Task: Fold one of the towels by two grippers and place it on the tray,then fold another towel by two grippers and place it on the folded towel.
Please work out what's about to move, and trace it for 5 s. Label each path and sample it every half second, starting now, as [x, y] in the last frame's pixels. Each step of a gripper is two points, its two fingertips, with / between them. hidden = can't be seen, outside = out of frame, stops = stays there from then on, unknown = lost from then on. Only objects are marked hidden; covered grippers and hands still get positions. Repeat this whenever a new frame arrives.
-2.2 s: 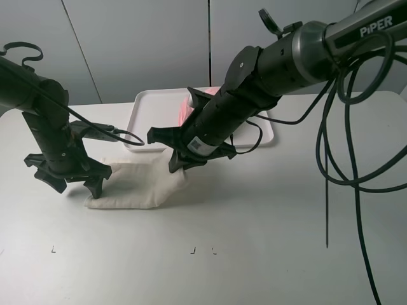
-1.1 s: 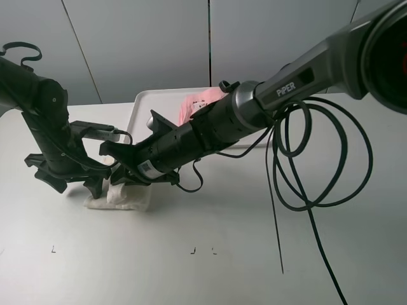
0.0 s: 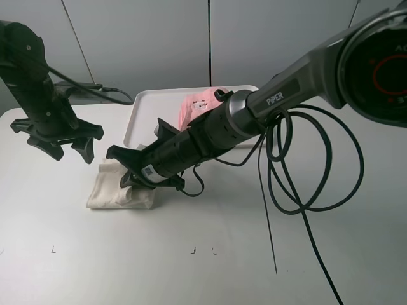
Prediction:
cream white towel: [123, 180] [125, 180] [126, 180] [125, 180] [125, 180] [123, 180] [120, 176] [134, 132] [166, 98] [197, 99] [200, 109]
left gripper: [58, 161]/[89, 163] [51, 153]/[88, 157] [51, 151]/[89, 155] [52, 152]/[90, 156] [55, 153]/[92, 156] [55, 153]/[92, 156] [55, 153]/[92, 157] [53, 154]/[90, 158] stops
right gripper: [121, 187]/[127, 187] [95, 181]/[129, 190] [100, 168]/[141, 180] [128, 159]/[165, 171] [133, 167]/[167, 177] [129, 172]/[153, 179] [139, 173]/[144, 171] [144, 121]/[148, 119] [175, 86]/[179, 84] [203, 85]/[215, 85] [199, 81]/[237, 84]

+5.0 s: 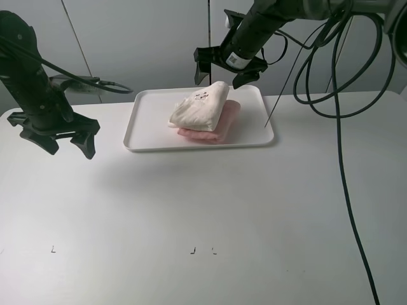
left gripper: [53, 154]/[90, 159] [30, 139]/[72, 143] [0, 151]/[23, 153] outside outside outside outside outside outside outside outside
right gripper: [197, 85]/[234, 88] [227, 45]/[271, 40] [277, 68]/[333, 58] [336, 121]/[383, 132] outside outside outside outside outside outside outside

